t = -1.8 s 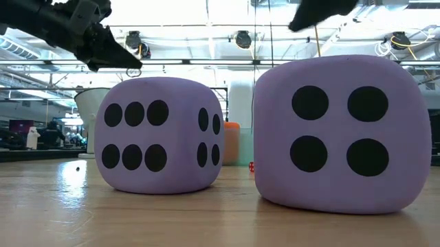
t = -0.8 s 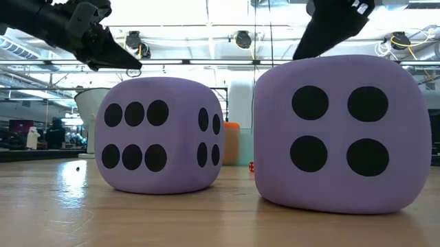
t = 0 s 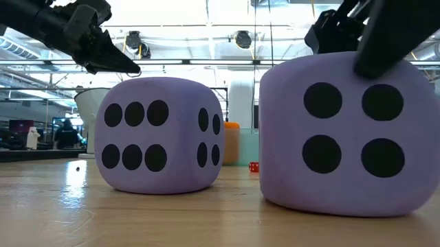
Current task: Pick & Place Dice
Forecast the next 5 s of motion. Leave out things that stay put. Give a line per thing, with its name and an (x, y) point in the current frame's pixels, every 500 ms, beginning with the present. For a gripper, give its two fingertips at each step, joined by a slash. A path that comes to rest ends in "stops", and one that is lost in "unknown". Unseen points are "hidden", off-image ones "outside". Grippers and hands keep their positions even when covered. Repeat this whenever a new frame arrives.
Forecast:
large purple foam die: (351, 134) (333, 134) (276, 29) (244, 54) (227, 105) (225, 130) (234, 136) (244, 143) stops
robot's left gripper: (139, 69)/(139, 69) (139, 69)/(140, 68) (146, 48)/(146, 47) (152, 24)/(152, 23) (154, 40)/(154, 39) (153, 52)/(154, 52) (155, 55)/(156, 54) (155, 58)/(155, 57) (154, 100)/(154, 100) (170, 125)/(171, 124) (182, 141)/(182, 141)
robot's right gripper: (337, 56)/(300, 97) (321, 105)/(292, 122) (274, 1)/(267, 34) (239, 49)/(246, 56) (228, 100)/(230, 99) (223, 128)/(222, 124) (221, 120)/(219, 113) (214, 100)/(215, 94) (249, 100)/(249, 100) (265, 120)/(265, 120) (262, 142)/(262, 142)

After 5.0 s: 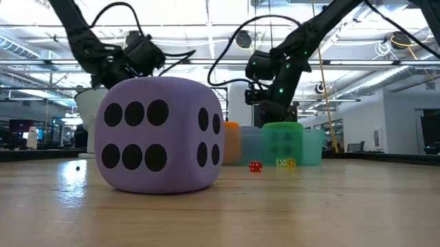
large purple foam die: (247, 144) (276, 145) (280, 145) hidden hidden hidden hidden hidden hidden hidden hidden
robot's left gripper: (182, 141)/(182, 141) (196, 145)/(197, 145) (196, 142)/(196, 142) (183, 120)/(183, 120) (154, 79)/(154, 79) (152, 84)/(152, 83) (152, 84)/(152, 83) (149, 89)/(149, 88) stops
robot's right gripper: (262, 142)/(262, 142) (243, 148)/(243, 148) (240, 148)/(240, 148) (241, 101)/(241, 101) (263, 48)/(263, 48) (270, 65)/(270, 65) (230, 65)/(232, 71) (172, 52)/(179, 68) (156, 55)/(163, 78) (154, 93)/(163, 106) (157, 109)/(166, 119)

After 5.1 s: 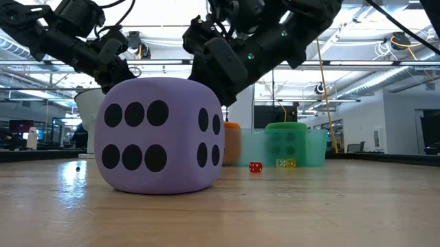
large red foam die: hidden hidden (216, 62) (244, 102) (248, 131) (244, 141) (245, 143) (245, 143) (245, 143) (244, 143) (238, 143)
large green foam die: (285, 143) (285, 143) (285, 143) (284, 143) (281, 143) (280, 143) (280, 143) (280, 143) (280, 143) (279, 143) (270, 143)
large orange foam die: (221, 143) (221, 143) (221, 143) (219, 143) (214, 143) (211, 143) (211, 143) (211, 143) (211, 143) (210, 143) (206, 143)
translucent teal plastic bin: (262, 147) (262, 147) (262, 147) (260, 147) (255, 147) (252, 147) (252, 147) (252, 147) (252, 147) (251, 147) (241, 147)
robot's left gripper: (148, 91)/(148, 90) (148, 91)/(148, 90) (148, 91)/(148, 90) (148, 91)/(148, 90) (148, 91)/(148, 90) (148, 91)/(148, 90) (148, 91)/(148, 90) (147, 96)/(148, 95) (154, 107)/(154, 106) (164, 128)/(164, 128) (172, 144)/(172, 144)
robot's right gripper: (160, 114)/(168, 121) (158, 57)/(165, 72) (219, 30)/(224, 37) (244, 98)/(244, 97) (241, 120)/(240, 117) (238, 121)/(238, 118) (233, 106)/(236, 102) (255, 100)/(256, 100) (271, 113)/(271, 113) (285, 122)/(285, 122) (274, 130)/(274, 130)

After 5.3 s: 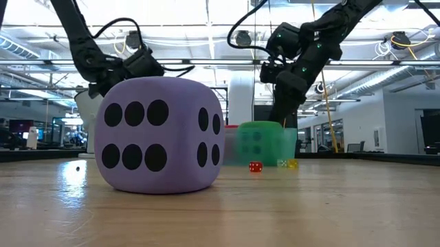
large red foam die: (234, 143) (234, 143) (245, 142) (254, 142) (254, 142) hidden hidden hidden hidden (247, 130) hidden
large green foam die: (260, 143) (257, 142) (270, 137) (280, 133) (279, 133) (260, 139) (248, 143) (248, 143) (250, 143) (252, 143) (257, 143)
translucent teal plastic bin: (231, 147) (230, 147) (239, 147) (246, 147) (246, 147) (246, 147) (245, 147) (245, 147) (248, 147) (249, 147) (252, 147)
small amber translucent die: (292, 163) (293, 163) (308, 164) (320, 165) (320, 165) (320, 165) (320, 165) (320, 165) (321, 164) stops
robot's left gripper: (175, 154)/(176, 154) (179, 156)/(179, 156) (180, 156)/(180, 155) (184, 152)/(185, 152) (178, 152)/(178, 152) (183, 145)/(184, 145) (182, 147)/(182, 147) (182, 146)/(183, 146) (185, 144)/(185, 144) stops
robot's right gripper: (267, 127)/(267, 127) (260, 131)/(260, 131) (246, 114)/(246, 114) (242, 98)/(242, 98) (288, 97)/(288, 97) (263, 119)/(263, 119) (245, 95)/(245, 95) (275, 112)/(275, 112) (274, 138)/(274, 138) (267, 144)/(267, 144) (277, 123)/(277, 123)

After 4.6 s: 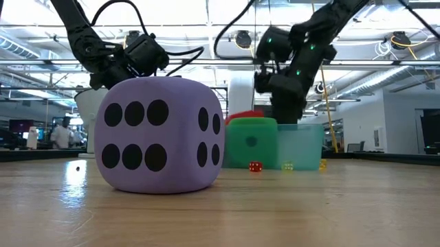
large purple foam die: (283, 145) (285, 145) (286, 145) (286, 145) (286, 145) (293, 145) stops
large green foam die: (252, 143) (258, 143) (260, 143) stops
translucent teal plastic bin: (249, 147) (252, 147) (254, 147) (254, 147) (254, 147) (262, 147) stops
small amber translucent die: (322, 164) (324, 165) (326, 165) (327, 165) (327, 165) (334, 165) (338, 165) stops
robot's left gripper: (185, 144)/(185, 144) (187, 142)/(187, 142) (187, 143)/(187, 142) (186, 143)/(186, 143) (184, 145)/(184, 145) (188, 141)/(188, 141) (190, 139)/(191, 139) (190, 139)/(190, 139) (175, 127)/(175, 127) (171, 118)/(171, 118) (171, 118)/(172, 118)
robot's right gripper: (268, 135)/(268, 135) (278, 127)/(278, 127) (274, 146)/(274, 146) (279, 143)/(279, 143) (297, 132)/(297, 132) (288, 123)/(288, 123) (291, 123)/(291, 123) (301, 120)/(301, 120) (295, 73)/(295, 73) (325, 81)/(325, 81) (330, 137)/(330, 137)

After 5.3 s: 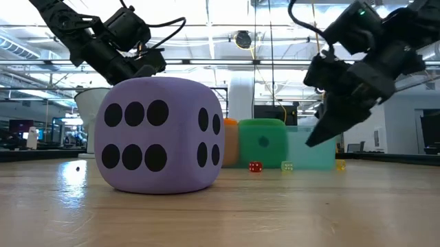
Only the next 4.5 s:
large purple foam die: (289, 145) (275, 145) (275, 145) (275, 145) (275, 145) hidden hidden hidden hidden hidden
large purple foam die: (159, 135) (159, 135) (159, 135) (159, 135) (159, 135) (192, 136) (246, 137) (301, 139) (322, 139) (322, 139)
large green foam die: (263, 143) (249, 143) stops
large orange foam die: (215, 142) (203, 143) stops
translucent teal plastic bin: (262, 147) (249, 147) stops
robot's left gripper: (171, 118)/(172, 118) (171, 118)/(172, 118) (172, 91)/(172, 91) (147, 72)/(146, 71) (81, 95)/(77, 93) (107, 129)/(103, 127) (227, 113)/(225, 111) (260, 111)/(258, 110) (177, 33)/(177, 33) (153, 58)/(152, 58)
robot's right gripper: (304, 140)/(304, 140) (287, 138)/(287, 138) (275, 86)/(275, 86) (276, 74)/(276, 74) (290, 68)/(290, 68) (293, 81)/(293, 81) (330, 59)/(330, 59) (334, 55)/(334, 55) (321, 39)/(314, 48) (308, 16)/(291, 45)

